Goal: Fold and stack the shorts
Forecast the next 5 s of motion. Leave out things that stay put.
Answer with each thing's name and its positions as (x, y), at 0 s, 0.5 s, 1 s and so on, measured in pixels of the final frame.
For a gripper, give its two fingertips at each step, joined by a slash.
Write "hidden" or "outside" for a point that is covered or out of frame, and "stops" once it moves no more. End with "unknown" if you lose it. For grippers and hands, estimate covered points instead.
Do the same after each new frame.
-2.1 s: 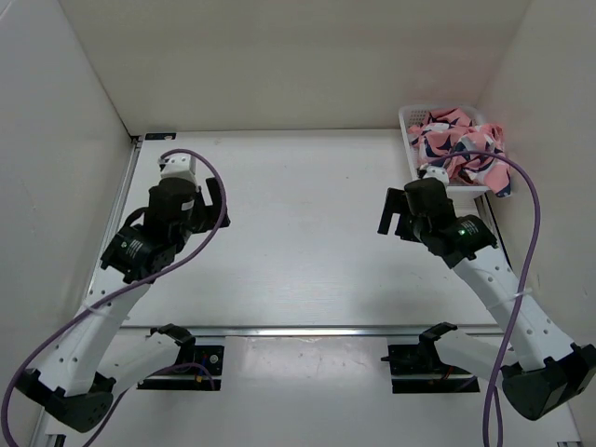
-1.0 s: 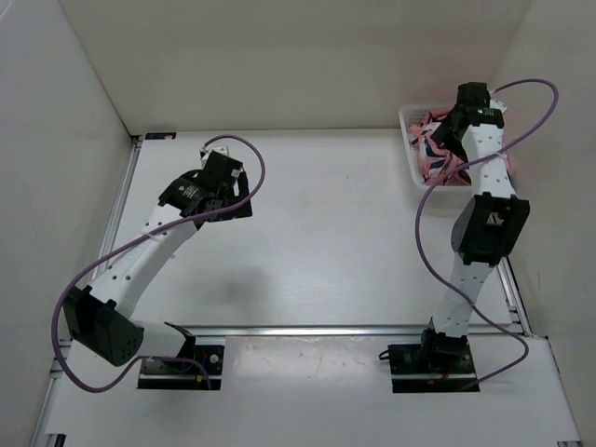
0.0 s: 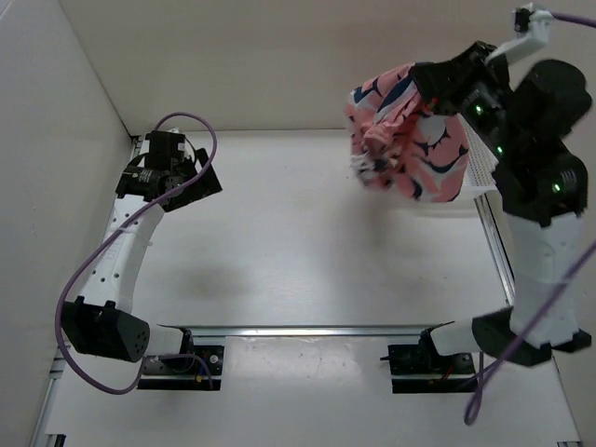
pink shark-print shorts: (408, 136) (293, 263) (290, 265) (290, 260) (269, 206) (291, 222) (313, 226) (313, 226) (313, 226) (313, 221) (312, 197)
robot's left gripper: (188, 201)/(218, 189) (192, 218)/(220, 205) (218, 294)/(245, 278) (240, 273)/(240, 273) (228, 164)/(228, 164) (307, 224)/(333, 222) (232, 270)/(253, 258) (212, 297)/(234, 276) (229, 274)/(229, 274) (229, 262)/(229, 262) (205, 190)/(205, 190)
robot's right gripper: (409, 68)/(409, 68) (362, 201)/(388, 210) (327, 247)/(350, 252) (309, 254)/(309, 254) (301, 155)/(301, 155) (394, 146)/(416, 161) (377, 256)/(391, 267) (369, 262)/(384, 279) (371, 263)/(384, 280) (379, 267)/(383, 271) (394, 192)/(394, 192)

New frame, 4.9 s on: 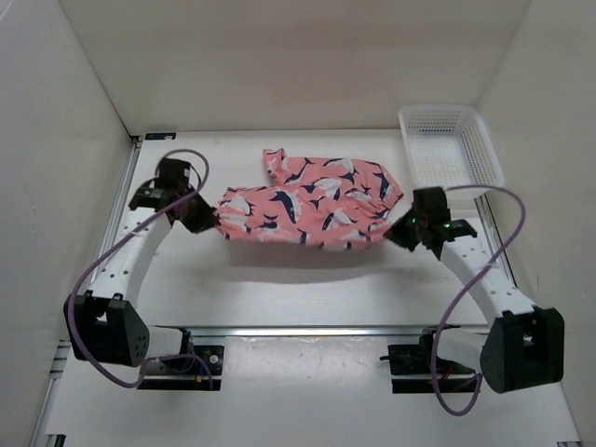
pink shark-print shorts: (315, 202) (300, 179) (278, 235) (288, 248) (285, 206) (291, 208) (300, 217) (302, 223) (304, 226) (293, 222) (289, 215)
robot's left gripper: (218, 222)/(218, 222) (144, 143)/(144, 143) (77, 157)/(77, 157) (198, 128)/(198, 128) (202, 114)/(202, 114) (212, 160)/(212, 160) (234, 225)/(234, 225) (229, 272)/(257, 260) (231, 289)/(257, 275) (231, 266)/(231, 266) (225, 256)/(225, 256)
robot's right gripper: (386, 235)/(386, 235) (415, 141)/(415, 141) (431, 179)/(431, 179) (380, 178)/(380, 178) (363, 153)/(363, 153) (374, 158)/(374, 158) (385, 181)/(385, 181) (384, 198)/(403, 207) (378, 208)/(397, 219) (369, 213)/(390, 226) (363, 215)/(373, 222)

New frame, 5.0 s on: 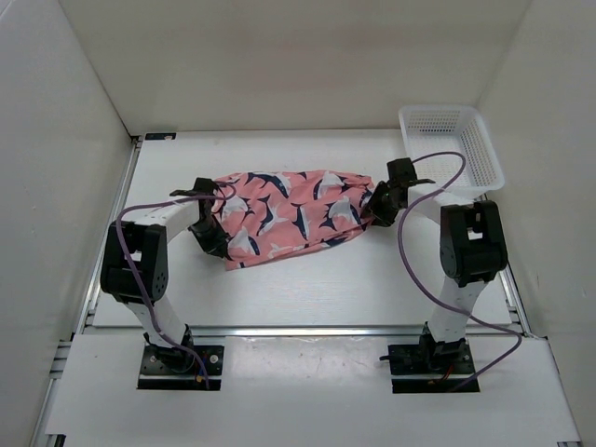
pink shark-print shorts: (289, 214) (279, 214) (293, 226) (313, 237) (322, 241) (314, 239) (308, 241) (297, 243) (291, 245) (291, 245) (291, 237)
robot's left gripper: (224, 256)/(224, 256) (214, 255)/(214, 255) (218, 254)/(218, 254) (227, 253)/(248, 243) (238, 244)/(238, 244) (260, 244)/(260, 244) (263, 244)/(263, 244) (251, 238)/(251, 237) (233, 211)/(236, 209) (259, 224)/(259, 224) (260, 213)/(260, 213)
robot's right gripper: (362, 216)/(371, 223) (357, 215)/(367, 221) (373, 231)/(373, 231) (408, 239)/(408, 239) (416, 241)/(416, 241) (390, 200)/(390, 200) (296, 225)/(296, 225) (275, 227)/(275, 227) (293, 202)/(298, 200) (317, 216)/(317, 216) (312, 210)/(334, 212)

